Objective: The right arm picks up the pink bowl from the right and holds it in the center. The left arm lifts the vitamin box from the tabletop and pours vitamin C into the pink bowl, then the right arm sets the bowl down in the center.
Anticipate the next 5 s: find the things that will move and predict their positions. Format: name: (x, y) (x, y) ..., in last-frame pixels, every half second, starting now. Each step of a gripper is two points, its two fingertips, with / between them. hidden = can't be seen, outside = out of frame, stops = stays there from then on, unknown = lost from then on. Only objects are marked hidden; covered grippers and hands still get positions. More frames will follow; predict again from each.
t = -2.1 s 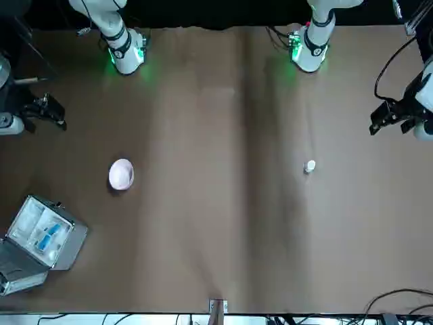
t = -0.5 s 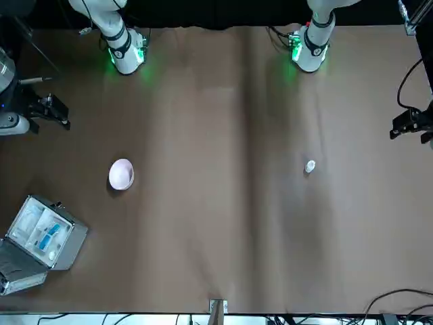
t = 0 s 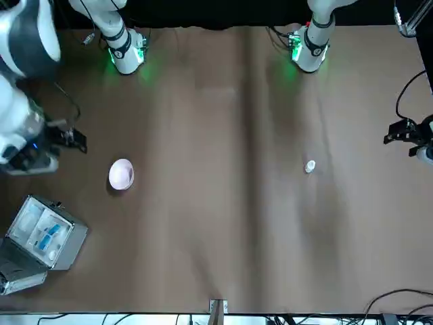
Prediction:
pink bowl: (121, 174) (121, 174) (121, 174) (121, 174) (121, 174) (121, 174) (121, 174) (121, 174) (121, 174) (132, 175) (144, 176)
left gripper: (86, 152)/(83, 148) (105, 167)/(102, 166) (109, 179)/(107, 178) (116, 176)/(112, 177) (114, 173)/(111, 175) (114, 173)/(111, 175) (114, 173)/(111, 175) (114, 173)/(111, 175) (114, 173)/(111, 175) (124, 175)/(121, 177) (135, 177)/(132, 179)
right gripper: (384, 143)/(409, 156) (392, 144)/(407, 161) (376, 148)/(382, 173) (352, 155)/(353, 182) (336, 149)/(336, 175) (326, 154)/(326, 179) (317, 159)/(317, 183) (312, 158)/(311, 182) (310, 158)/(309, 181) (308, 162)/(307, 178) (306, 165)/(304, 175)

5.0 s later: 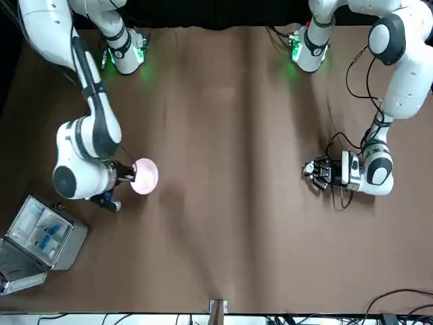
pink bowl: (144, 176) (169, 168) (194, 161) (216, 154) (227, 153) (236, 151) (240, 150) stops
small white vitamin bottle: (309, 169) (300, 171) (291, 173) (281, 173) (267, 167) (255, 169) (251, 171) (250, 171) (249, 172) (249, 171) (247, 166)
left gripper: (135, 177)/(132, 179) (160, 169)/(157, 171) (186, 161)/(182, 162) (208, 154)/(204, 156) (218, 153)/(215, 154) (228, 151)/(224, 153) stops
right gripper: (306, 165)/(304, 175) (297, 167)/(295, 176) (288, 170)/(285, 178) (279, 171)/(275, 178) (265, 168)/(262, 174) (253, 169)/(250, 175) (249, 170)/(246, 176) (250, 170)/(245, 175) (250, 169)/(243, 174) (252, 169)/(243, 172) (252, 165)/(242, 168)

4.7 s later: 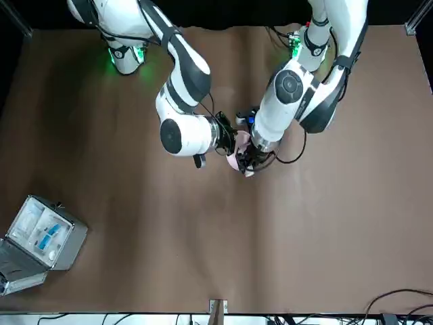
small white vitamin bottle: (249, 170) (246, 164) (246, 162) (246, 161) (246, 158) (248, 156) (250, 156) (251, 155) (250, 155) (247, 155) (244, 157)
right gripper: (253, 168)/(243, 171) (252, 163)/(241, 166) (251, 162)/(241, 165) (251, 161)/(240, 164) (251, 159)/(240, 161) (254, 159)/(243, 161) (256, 160)/(245, 161) (257, 159)/(246, 160) (256, 159)/(245, 160) (252, 160)/(241, 160) (250, 162)/(238, 161)

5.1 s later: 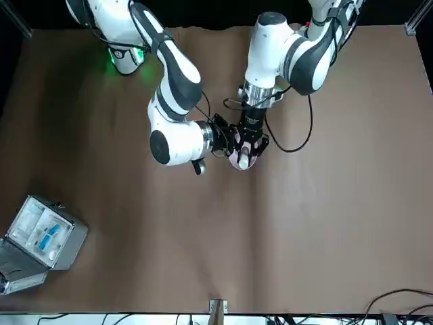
pink bowl: (242, 149) (242, 149) (242, 150) (243, 153) (238, 160) (233, 167) (229, 174) (226, 180) stops
small white vitamin bottle: (244, 157) (246, 157) (258, 157) (268, 151) (280, 152) (292, 158) (303, 166) (314, 173) (317, 174) stops
left gripper: (233, 152)/(229, 153) (233, 152)/(229, 153) (232, 152)/(229, 154) (233, 155)/(229, 157) (229, 161)/(226, 163) (225, 168)/(222, 169) (222, 173)/(219, 174) (219, 179)/(216, 180) (218, 180)/(215, 181) (218, 180)/(215, 181) (217, 184)/(213, 185)
right gripper: (250, 162)/(238, 162) (252, 162)/(240, 162) (262, 158)/(252, 160) (269, 151)/(263, 157) (278, 151)/(275, 159) (289, 156)/(287, 165) (299, 162)/(298, 172) (310, 168)/(309, 179) (314, 169)/(313, 180) stops

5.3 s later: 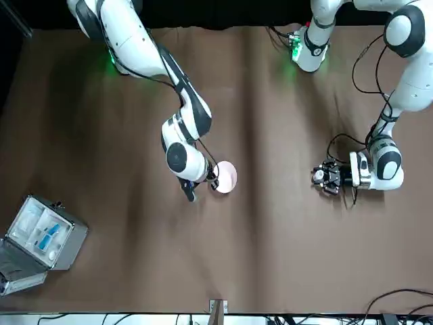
left gripper: (217, 186)/(212, 188) (199, 188)/(194, 188) (166, 188)/(162, 186) (116, 177)/(112, 174) (79, 159)/(76, 156) (56, 140)/(53, 138) (48, 132)/(45, 130) (48, 130)/(45, 127) (46, 118)/(43, 115) (48, 109)/(45, 106) (48, 109)/(45, 106)
right gripper: (313, 171)/(312, 183) (321, 171)/(322, 192) (333, 172)/(335, 197) (337, 170)/(335, 196) (331, 166)/(327, 193) (323, 161)/(320, 193) (329, 155)/(336, 186) (344, 147)/(364, 176) (348, 145)/(376, 167) (349, 142)/(378, 156) (353, 126)/(386, 132)

